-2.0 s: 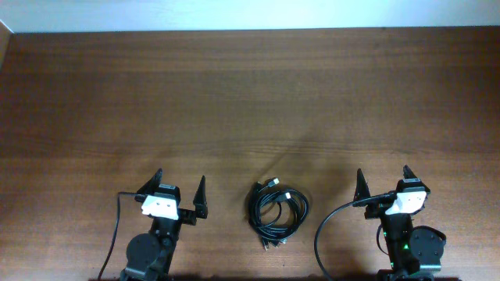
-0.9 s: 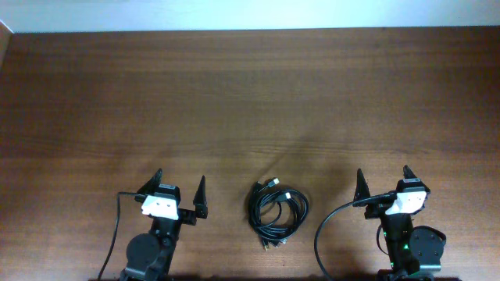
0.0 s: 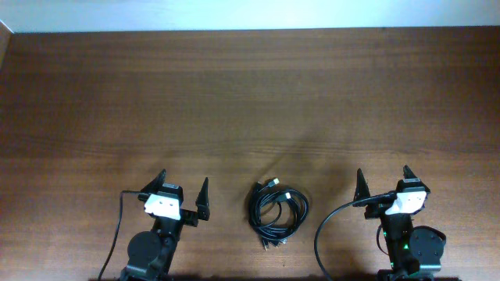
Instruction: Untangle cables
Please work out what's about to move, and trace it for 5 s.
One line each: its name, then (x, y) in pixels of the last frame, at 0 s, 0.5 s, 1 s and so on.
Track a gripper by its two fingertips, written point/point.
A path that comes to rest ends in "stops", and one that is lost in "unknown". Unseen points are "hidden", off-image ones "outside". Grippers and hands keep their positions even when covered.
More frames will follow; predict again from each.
robot's left gripper: (166, 170)/(206, 178) (167, 173)/(206, 182) (171, 169)/(210, 178) (182, 163)/(219, 171) (184, 164)/(220, 172) (189, 162)/(224, 171) (190, 159)/(225, 167) (206, 155)/(239, 166) (210, 148)/(242, 159) (233, 188)/(263, 205) (235, 203)/(267, 217)

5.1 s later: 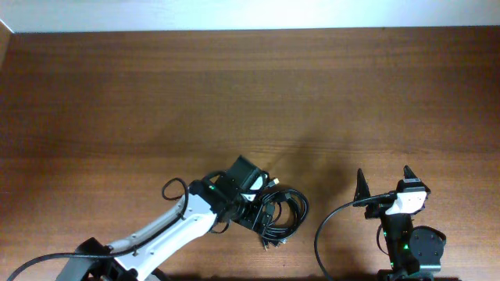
coiled black cable bundle: (278, 213) (278, 213) (278, 213) (278, 213) (283, 215) (279, 192) (275, 168) (262, 149) (265, 142) (285, 143) (290, 143)
robot's left gripper: (238, 206)/(270, 221) (233, 207)/(266, 220) (238, 209)/(272, 222) (249, 207)/(266, 213) (261, 204)/(263, 205) (262, 200)/(264, 200) (249, 164)/(251, 164) (235, 158)/(235, 156) (248, 166)/(248, 165) (270, 161)/(270, 160) (260, 166)/(260, 164)
robot's right gripper: (361, 170)/(403, 167) (361, 170)/(403, 167) (361, 170)/(403, 167) (361, 170)/(403, 167) (361, 170)/(403, 167) (361, 170)/(403, 167) (355, 171)/(395, 167) (335, 193)/(352, 180) (338, 189)/(347, 184) (332, 198)/(346, 191) (303, 190)/(320, 187)

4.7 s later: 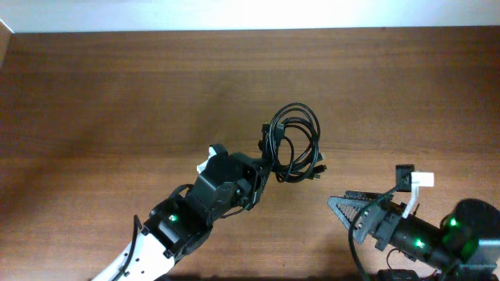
coiled black cable bundle: (293, 144) (289, 142) (284, 141) (284, 142) (283, 142) (282, 143) (278, 152) (271, 170) (254, 175) (244, 182) (260, 186)
robot's left gripper: (271, 163)/(272, 161) (258, 164)/(258, 162) (265, 164)/(265, 162) (259, 159)/(259, 157) (262, 162)/(262, 161) (269, 164)/(269, 162) (274, 166)/(274, 165) (258, 169)/(258, 168) (233, 170)/(233, 170) (229, 170)/(229, 170) (240, 169)/(240, 169)
robot's right gripper: (331, 198)/(345, 193) (279, 194)/(296, 183) (278, 186)/(294, 178) (267, 191)/(285, 180) (265, 189)/(279, 177) (272, 182)/(277, 179) (273, 180)/(274, 179) (275, 181)/(275, 181) (280, 182)/(280, 182) (273, 192)/(290, 177) (269, 197)/(287, 180)

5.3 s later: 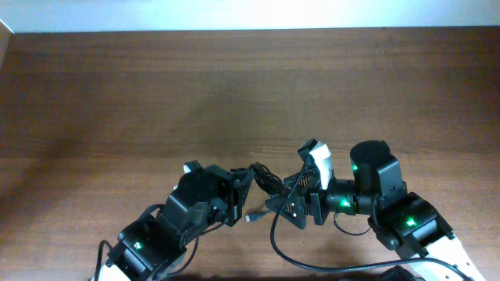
coiled black cable bundle: (272, 187) (282, 196) (290, 208) (290, 209) (286, 219) (287, 218) (291, 210) (292, 208) (294, 211) (291, 220) (288, 229)
robot's left gripper: (251, 173)/(251, 173) (266, 179)/(266, 179) (278, 183)/(278, 183) (233, 192)/(238, 158) (231, 168)/(253, 147) (234, 162)/(251, 154) (238, 166)/(259, 157) (240, 160)/(264, 178) (263, 165)/(286, 207) (255, 176)/(276, 224) (266, 203)/(266, 203)
robot's right gripper: (268, 203)/(284, 183) (273, 200)/(280, 190) (276, 194)/(276, 194) (285, 193)/(285, 192) (283, 207)/(283, 207) (283, 208)/(283, 208) (288, 192)/(288, 192) (288, 192)/(288, 192) (285, 198)/(285, 197) (283, 202)/(283, 202) (282, 220)/(282, 220)

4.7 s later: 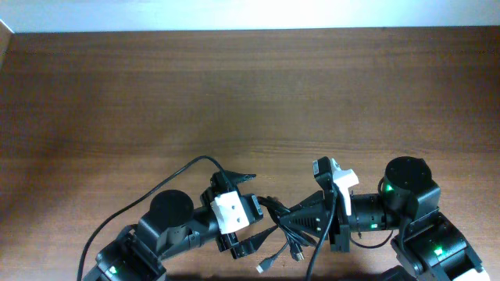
coiled black cable bundle: (287, 226) (290, 231) (272, 201) (237, 169) (236, 171) (248, 180) (244, 184) (218, 182) (201, 190) stops
robot's left gripper: (256, 177)/(276, 226) (266, 204)/(266, 204) (250, 174)/(250, 174) (213, 163)/(213, 163) (222, 166)/(222, 166) (249, 170)/(249, 170) (249, 172)/(249, 172) (204, 178)/(204, 178) (184, 184)/(186, 179) (180, 198)/(200, 164) (148, 211)/(169, 174)
robot's right gripper: (281, 216)/(281, 216) (282, 220)/(282, 220) (274, 220)/(277, 194) (269, 212)/(273, 191) (268, 212)/(273, 190) (260, 204)/(267, 184) (262, 198)/(262, 198) (258, 207)/(266, 188) (258, 208)/(266, 188) (259, 207)/(271, 186) (250, 193)/(270, 185)

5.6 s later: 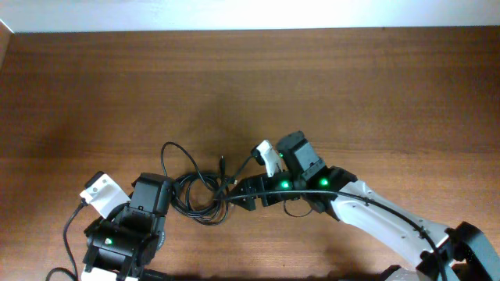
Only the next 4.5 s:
coiled black cable bundle: (199, 194) (199, 194) (199, 194) (199, 194) (201, 190) (203, 186) (205, 181) (252, 137) (264, 155) (266, 159)
robot's left gripper: (100, 222)/(134, 188) (99, 223)/(133, 189) (99, 223)/(133, 190) (99, 223)/(133, 189) (104, 220)/(138, 187) (117, 215)/(150, 183) (135, 209)/(166, 179) (189, 182)/(225, 180) (222, 172)/(246, 206) (246, 162)/(258, 203)
robot's right gripper: (228, 198)/(252, 191) (212, 202)/(237, 202) (204, 212)/(232, 215) (203, 208)/(225, 214) (212, 207)/(225, 210) (218, 206)/(219, 207) (219, 189)/(219, 189) (267, 138)/(267, 138) (282, 152)/(282, 152) (282, 157)/(282, 157)

